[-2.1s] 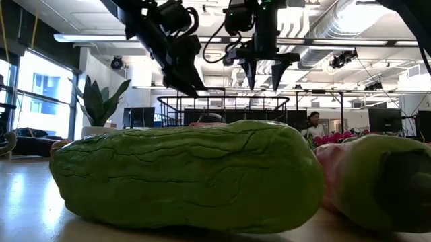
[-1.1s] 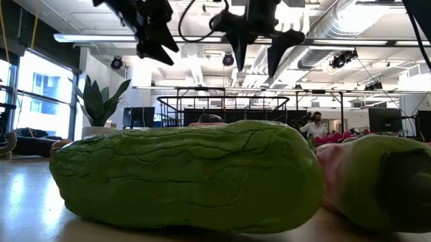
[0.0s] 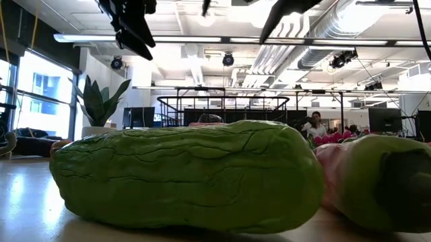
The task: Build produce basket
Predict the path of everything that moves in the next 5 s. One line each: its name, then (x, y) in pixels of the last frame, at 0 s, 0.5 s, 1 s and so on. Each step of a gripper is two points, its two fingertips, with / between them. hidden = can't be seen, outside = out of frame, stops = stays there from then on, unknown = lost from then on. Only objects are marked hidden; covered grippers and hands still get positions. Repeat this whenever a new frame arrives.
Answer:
red bell pepper: (207, 141) (207, 141) (207, 141) (207, 141) (207, 141) (211, 130) (214, 116) (220, 101) (232, 80) (242, 73) (248, 83)
robot's left gripper: (151, 59)/(156, 49) (129, 54)/(136, 43) (105, 58)/(113, 48) (100, 58)/(107, 49) (101, 57)/(108, 49) (102, 57)/(107, 50) (104, 56)/(107, 50) (106, 56)/(106, 49) (105, 56)/(106, 48) (106, 56)/(111, 47) (106, 56)/(113, 47)
robot's right gripper: (208, 19)/(260, 45) (171, 2)/(222, 41) (145, 9)/(197, 51) (158, 46)/(217, 78) (170, 110)/(234, 130) (184, 149)/(237, 160) (195, 145)/(227, 151) (209, 93)/(236, 99) (223, 66)/(241, 70) (238, 75)/(247, 78) (248, 85)/(250, 88)

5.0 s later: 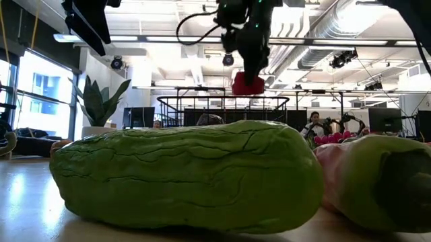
red bell pepper: (248, 83) (249, 100) (245, 115) (248, 127) stops
robot's right gripper: (248, 85)/(250, 88) (249, 100)/(250, 104) (247, 101)/(248, 104) (250, 100)/(260, 104) (251, 88)/(266, 89) (269, 66)/(284, 70) (285, 48)/(301, 56) (368, 66)/(365, 70) outside outside outside

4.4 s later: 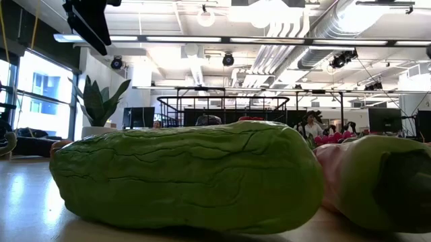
yellow-orange peach: hidden hidden hidden hidden hidden hidden (343, 41) (269, 63) (255, 80) (255, 91) (244, 130)
robot's right gripper: outside outside outside outside outside outside (323, 47)/(330, 58) (252, 69)/(264, 76) (249, 85)/(258, 88) (250, 95)/(258, 98) (250, 99)/(260, 103)

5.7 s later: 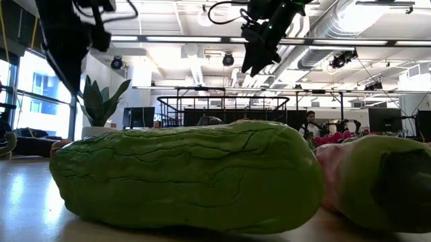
long dark eggplant: (44, 147) (44, 147) (44, 147) (44, 147) (44, 147) (66, 129) (92, 107) (134, 72) (174, 42) (191, 72) (191, 100)
robot's left gripper: (77, 96)/(83, 95) (67, 118)/(72, 124) (64, 133)/(60, 139) (55, 143)/(50, 149) (53, 149)/(48, 153) (55, 146)/(53, 149) (73, 126)/(74, 126) (134, 82)/(138, 78) (176, 53)/(180, 47) (190, 80)/(195, 75) (190, 104)/(196, 99)
robot's right gripper: (243, 73)/(250, 77) (244, 73)/(251, 77) (244, 73)/(252, 78) (244, 73)/(252, 78) (248, 76)/(257, 80) (248, 67)/(257, 74) (248, 51)/(258, 61) (260, 48)/(272, 59) (281, 47)/(293, 56) (302, 44)/(313, 49) (312, 45)/(322, 47)

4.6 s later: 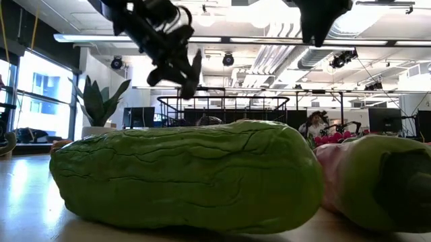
long dark eggplant: (193, 76) (191, 103) (190, 123) stops
green cucumber: (393, 152) (393, 152) (393, 152) (393, 152) (393, 152) (373, 136) (339, 111) (306, 85) (249, 52) (211, 52) (200, 70)
robot's left gripper: (190, 86)/(195, 81) (189, 106)/(196, 101) (184, 108)/(195, 101) (194, 85)/(203, 78) (191, 63)/(199, 55) (188, 61)/(197, 54) (188, 61)/(196, 55) (175, 50)/(183, 45) (151, 55)/(159, 53) (135, 63)/(143, 62) (131, 64)/(139, 62)
robot's right gripper: (306, 45)/(317, 48) (313, 45)/(323, 47) (360, 50)/(360, 56) (413, 90)/(397, 97) (422, 133)/(397, 137) outside/(412, 166) (402, 160)/(396, 162) (327, 100)/(326, 109) (238, 50)/(241, 61) (202, 48)/(206, 57) (193, 64)/(197, 72)

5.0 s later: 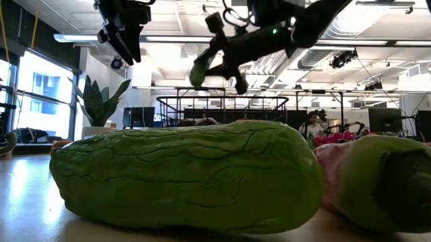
green cucumber: (200, 70) (190, 85) (191, 89) (190, 91) (186, 98) (181, 107) (178, 124) stops
robot's left gripper: (131, 64)/(139, 62) (136, 62)/(144, 60) (135, 62)/(143, 61) (135, 62)/(143, 61) (135, 62)/(143, 61) (137, 62)/(145, 60) (134, 63)/(141, 61) (107, 87)/(120, 84) (84, 105)/(104, 105) (77, 125)/(102, 122) (73, 149)/(100, 146)
robot's right gripper: (193, 64)/(197, 72) (185, 74)/(189, 81) (183, 81)/(189, 88) (181, 80)/(190, 91) (182, 81)/(192, 94) (184, 83)/(193, 96) (193, 70)/(202, 83) (202, 53)/(211, 65) (218, 57)/(226, 66) (226, 67)/(233, 74) (227, 68)/(233, 74)

